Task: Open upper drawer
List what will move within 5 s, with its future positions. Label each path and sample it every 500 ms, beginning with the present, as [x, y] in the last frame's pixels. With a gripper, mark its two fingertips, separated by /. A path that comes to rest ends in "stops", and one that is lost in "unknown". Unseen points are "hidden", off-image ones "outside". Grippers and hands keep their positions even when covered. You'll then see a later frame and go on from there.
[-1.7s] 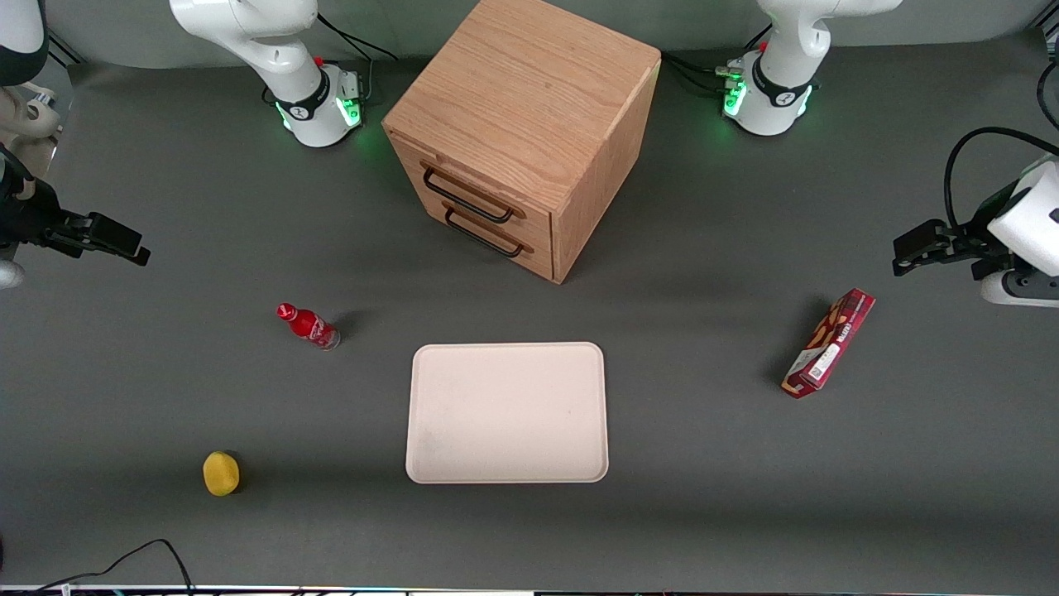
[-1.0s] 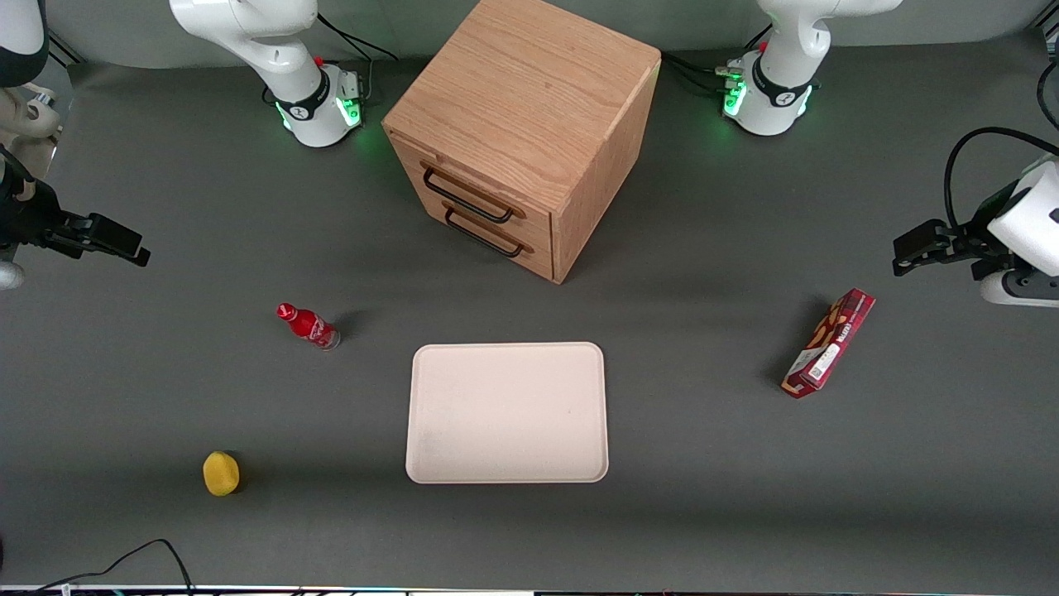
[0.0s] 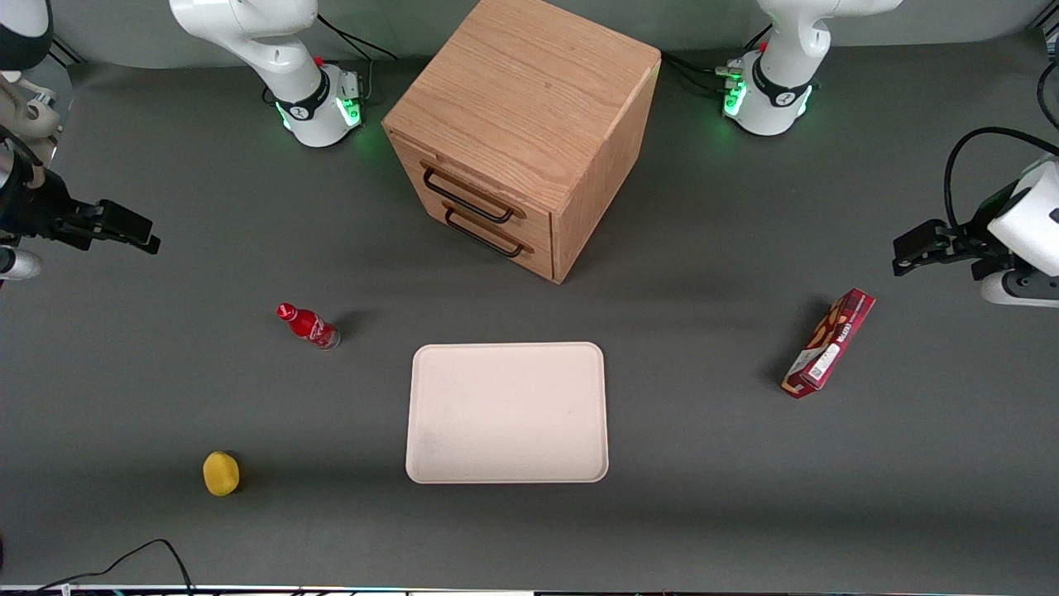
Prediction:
gripper: [93, 245]/[156, 248] [145, 227]/[214, 217] [268, 190]/[332, 158] [352, 196]/[399, 149] [400, 236]/[439, 191] [417, 242]/[452, 199] [426, 239]/[460, 199] [433, 238]/[466, 199] stops

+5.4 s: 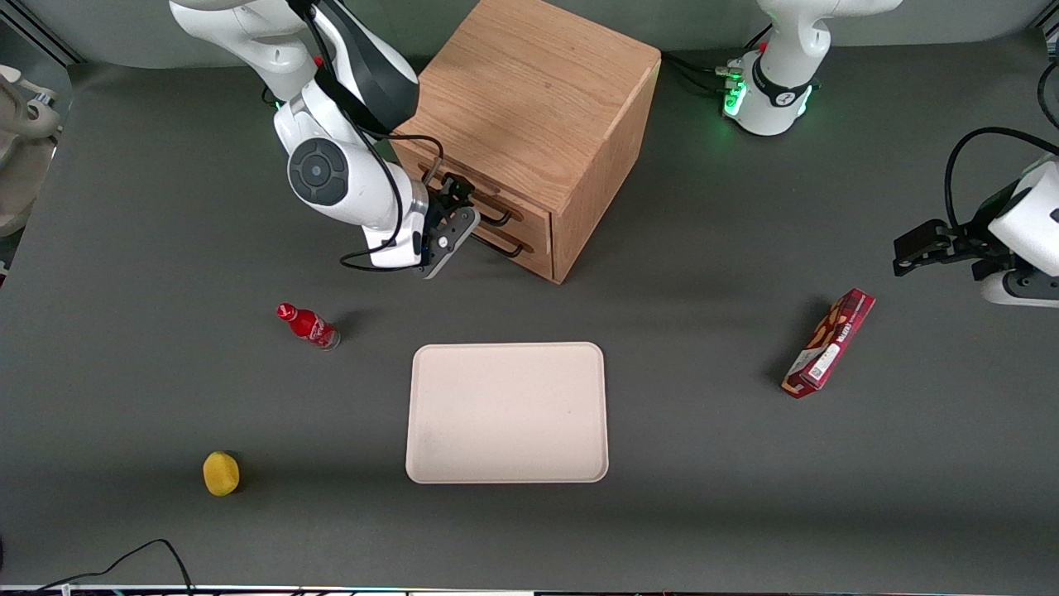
wooden upper drawer with black handle: [505, 144] [496, 155] [484, 172] [471, 192] [459, 210] [447, 225] [438, 238] stops
gripper: [436, 243]/[469, 205] [426, 252]/[458, 213] [405, 270]/[437, 231] [388, 294]/[420, 254] [377, 320]/[410, 281] [364, 341]/[398, 302] [352, 348]/[387, 309] [344, 347]/[379, 307] [304, 326]/[350, 285] [157, 247]/[225, 237] [112, 220]/[167, 236]

